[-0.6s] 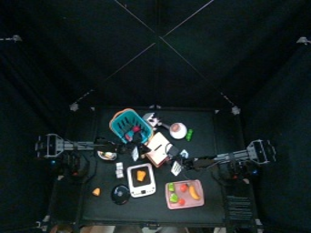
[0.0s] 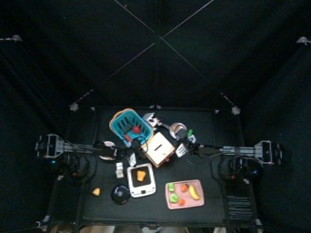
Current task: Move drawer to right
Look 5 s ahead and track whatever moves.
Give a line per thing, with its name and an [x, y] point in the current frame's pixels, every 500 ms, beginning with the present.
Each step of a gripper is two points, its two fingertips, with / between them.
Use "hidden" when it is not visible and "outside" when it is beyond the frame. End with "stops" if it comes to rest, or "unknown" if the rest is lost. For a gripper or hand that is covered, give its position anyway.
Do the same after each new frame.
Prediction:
wooden box with red drawer: [158, 149] [159, 150] [159, 150] [161, 151] [163, 154] [167, 156] [171, 155] [175, 154] [174, 157] stops
white knife block: [152, 120] [152, 120] [153, 119] [153, 118] [156, 116] [160, 113] [162, 116] stops
left gripper: [145, 158]/[146, 154] [146, 156]/[147, 152] [148, 154]/[149, 150] [149, 153]/[151, 148] [151, 153]/[152, 148] [156, 151]/[158, 146] [161, 150]/[162, 145] [163, 150]/[164, 146] [161, 153]/[161, 149] stops
right gripper: [174, 145]/[175, 143] [173, 145]/[174, 142] [172, 144]/[173, 141] [172, 147]/[173, 143] [175, 154]/[175, 150] [179, 160]/[181, 156] [184, 160]/[186, 156] [188, 156]/[189, 152] stops

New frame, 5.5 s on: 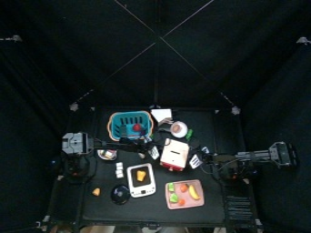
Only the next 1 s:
left gripper: [163, 150]/[164, 147] [157, 152]/[158, 149] [148, 154]/[148, 151]

